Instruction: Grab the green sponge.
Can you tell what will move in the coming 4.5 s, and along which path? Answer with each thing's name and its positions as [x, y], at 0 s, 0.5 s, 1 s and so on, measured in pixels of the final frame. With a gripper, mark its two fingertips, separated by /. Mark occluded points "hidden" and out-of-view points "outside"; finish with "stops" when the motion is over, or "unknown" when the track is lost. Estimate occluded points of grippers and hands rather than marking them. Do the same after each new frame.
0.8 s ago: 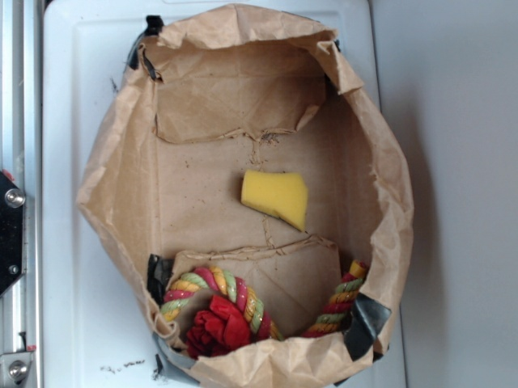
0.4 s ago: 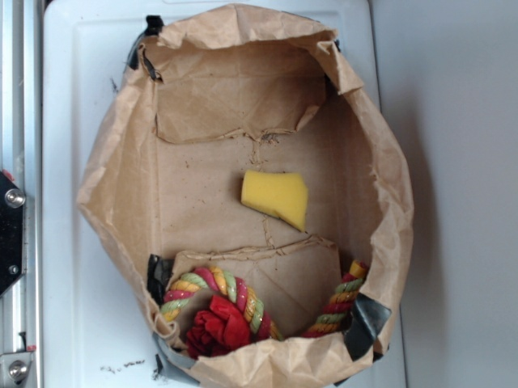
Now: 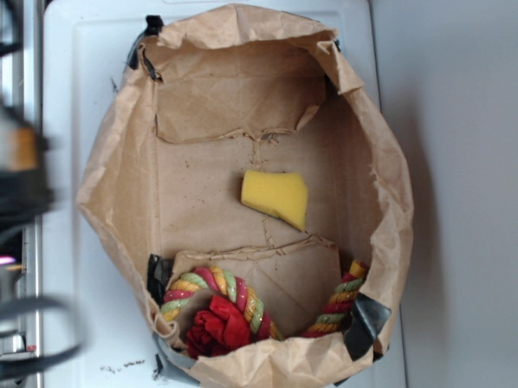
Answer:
yellow sponge: [277, 196] [277, 196] [277, 196] [277, 196] [277, 196] [277, 197] [278, 201] [279, 205] [263, 209] [234, 196]
black robot gripper: outside [182, 234]/[212, 113] [223, 226]/[251, 121] [254, 230]/[281, 138] [259, 226]/[285, 150] [260, 225]/[283, 162] [268, 221]/[284, 175] [275, 216]/[285, 187] [260, 218]/[268, 193] [227, 207]/[236, 179]

